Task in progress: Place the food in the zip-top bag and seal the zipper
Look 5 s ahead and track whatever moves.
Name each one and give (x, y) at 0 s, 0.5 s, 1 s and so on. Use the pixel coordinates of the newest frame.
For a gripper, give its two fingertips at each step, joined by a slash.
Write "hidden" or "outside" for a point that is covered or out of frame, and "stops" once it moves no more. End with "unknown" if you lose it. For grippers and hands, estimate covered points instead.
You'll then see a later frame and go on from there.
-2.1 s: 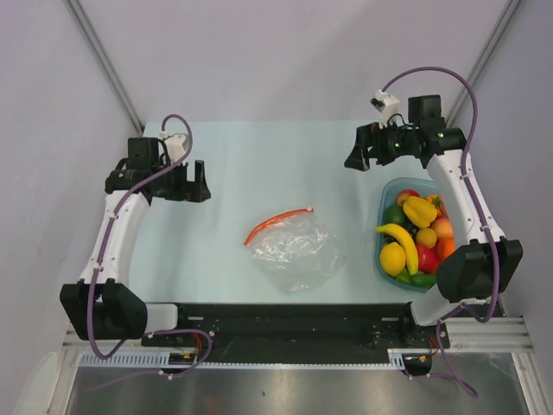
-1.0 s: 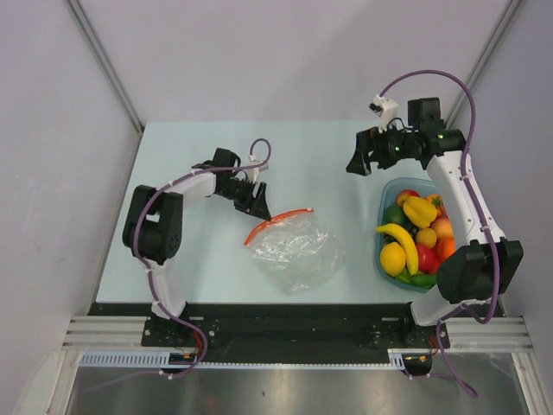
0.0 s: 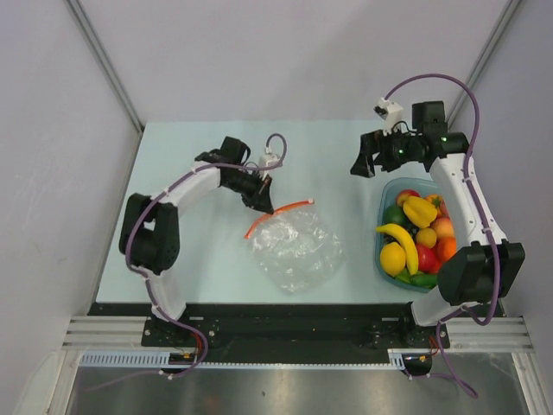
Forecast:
clear zip-top bag with orange zipper: (295, 245) (304, 226) (308, 229) (309, 229) (312, 220) (304, 198) (295, 178) (293, 176) (306, 179) (292, 183) (280, 188)
robot's left gripper: (274, 213)/(274, 213) (281, 216)/(281, 216) (280, 223)/(280, 223) (282, 222)/(282, 222) (279, 221)/(279, 221) (265, 189)/(265, 194) (248, 175)/(269, 183) (264, 181)/(278, 178) (248, 181)/(267, 177) (270, 182)/(290, 176) (254, 187)/(254, 187)
robot's right gripper: (352, 171)/(374, 162) (342, 161)/(358, 153) (304, 203)/(313, 190) (289, 215)/(298, 200) (303, 200)/(303, 200) (317, 177)/(317, 177) (302, 166)/(302, 166) (293, 163)/(293, 163) (314, 170)/(314, 170) (296, 170)/(296, 170) (315, 177)/(315, 177)

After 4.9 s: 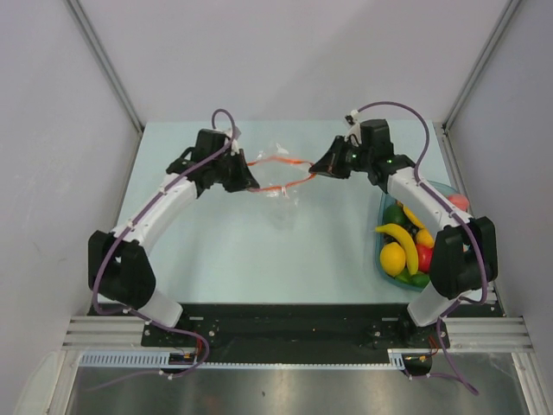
clear zip-top bag with orange zipper: (280, 183) (279, 211) (282, 209) (282, 209) (282, 208) (283, 211) (283, 214) stops
yellow banana: (404, 242) (404, 242) (404, 242) (404, 242) (404, 242) (404, 242) (404, 242) (406, 237) (401, 208) (318, 170) (288, 197)
robot's left gripper: (258, 186)/(258, 186) (259, 204)/(259, 204) (257, 200)/(267, 199) (262, 193)/(262, 193) (266, 193)/(266, 193) (266, 198)/(266, 198) (267, 199)/(267, 199) (267, 200)/(267, 200) (267, 201)/(267, 201) (271, 201)/(271, 201) (273, 200)/(273, 200)
robot's right gripper: (311, 170)/(311, 170) (314, 195)/(314, 195) (310, 193)/(310, 193) (310, 192)/(316, 190) (362, 188)/(383, 179) (394, 229)/(413, 224) (398, 235)/(411, 231) (403, 233)/(410, 231) (401, 202)/(409, 198) (314, 144)/(320, 136) (277, 173)/(280, 160)

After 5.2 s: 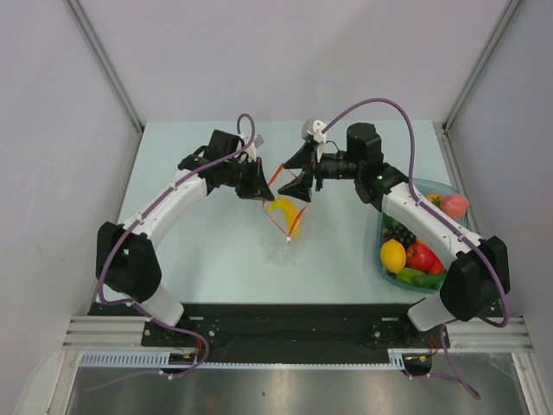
clear zip-top bag with orange zipper: (286, 216) (264, 216) (270, 216) (275, 216) (276, 215) (279, 217) (282, 217) (285, 217) (290, 214) (298, 222) (300, 226)
yellow banana: (287, 214) (269, 221) (274, 223) (279, 223) (280, 223) (282, 225) (283, 225) (282, 224) (289, 223) (309, 236) (302, 248)
large yellow lemon: (392, 256) (392, 256) (393, 256) (393, 257) (379, 244) (336, 206) (304, 212) (289, 226) (294, 224) (306, 234) (292, 241)
robot's left gripper: (274, 199)/(274, 199) (273, 199)/(273, 199) (279, 201)/(279, 201) (281, 200)/(281, 200) (282, 199)/(282, 199) (284, 201)/(284, 201) (285, 200)/(285, 200) (288, 200)/(288, 200) (290, 195)/(290, 195) (280, 203)/(280, 203) (274, 202)/(274, 202)
robot's right gripper: (279, 190)/(283, 167) (320, 185)/(332, 167) (376, 237)/(395, 221) (385, 265)/(405, 251) (388, 259)/(399, 251) (334, 215)/(344, 200) (289, 213)/(299, 188) (316, 198)/(333, 179) (316, 226)/(328, 218) (323, 218)/(323, 218) (333, 220)/(333, 220)

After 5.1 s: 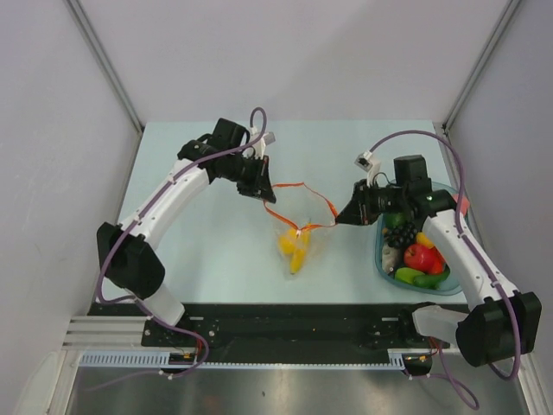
clear zip-top bag with orange zipper: (300, 227) (300, 221) (297, 218) (295, 215) (295, 213) stops
yellow banana: (300, 250) (302, 249) (292, 237) (287, 229) stops
large yellow lemon: (289, 242) (295, 236) (285, 229) (279, 224) stops
yellow bell pepper: hidden (420, 211) (421, 212) (422, 209) (413, 195) (350, 143) (303, 168) (297, 201) (297, 221) stops
robot's left gripper: (275, 201)/(275, 201) (290, 200)/(290, 200) (286, 197)/(286, 197) (293, 201)/(293, 201) (295, 196)/(295, 196) (296, 193)/(296, 193) (293, 194)/(293, 194) (290, 194)/(290, 194) stops
robot's right gripper: (336, 219)/(338, 218) (385, 208)/(408, 195) (407, 215)/(429, 198) (410, 216)/(424, 202) (409, 197)/(425, 184) (341, 140)/(355, 129) (288, 173)/(297, 161) (302, 181)/(317, 164) (406, 188)/(434, 181) (444, 209)/(475, 209) (450, 198)/(483, 198)

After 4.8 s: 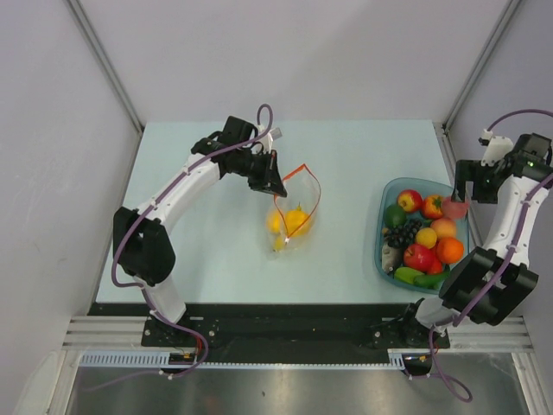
pink peach: (455, 206) (455, 206) (440, 198) (401, 172) (352, 155) (328, 172) (303, 189) (290, 198) stops
red-yellow apple: (409, 201) (409, 201) (409, 201) (409, 201) (409, 201) (409, 201) (409, 201) (409, 201) (409, 201) (409, 201) (393, 182)
robot's left gripper: (286, 195)/(286, 195) (288, 194)/(288, 194) (287, 194)/(287, 194) (286, 193)/(286, 193) (284, 191)/(284, 191) (279, 187)/(279, 187) stops
robot's right gripper: (453, 199)/(487, 200) (445, 203)/(477, 202) (441, 209)/(469, 207) (430, 192)/(455, 188) (323, 166)/(336, 152) (289, 188)/(300, 168) (363, 163)/(387, 146) (407, 221)/(430, 212) (400, 204)/(423, 202) (399, 197)/(425, 197) (396, 199)/(417, 199)

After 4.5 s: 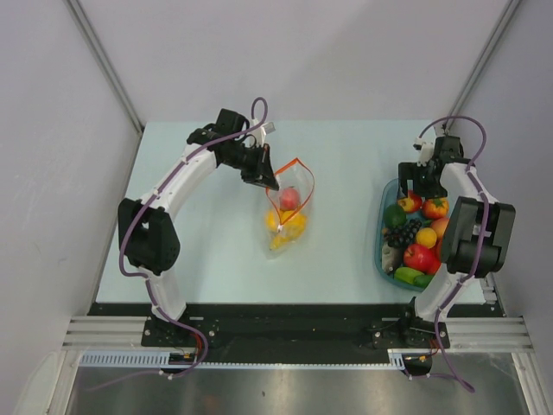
red-yellow apple: (409, 201) (392, 180) (375, 160) (295, 168) (295, 193) (296, 201) stops
dark green avocado: (395, 216) (394, 214) (393, 213) (393, 214) (393, 214) (393, 214) (394, 214) (388, 202) (337, 167) (288, 195) (299, 217)
robot's right gripper: (399, 197)/(425, 197) (397, 199)/(417, 199) (372, 162)/(391, 155) (283, 177)/(294, 160) (311, 170)/(329, 155) (383, 196)/(408, 197) (387, 212)/(408, 215) (389, 209)/(407, 212) (313, 170)/(326, 158) (280, 200)/(295, 179) (380, 169)/(406, 165)

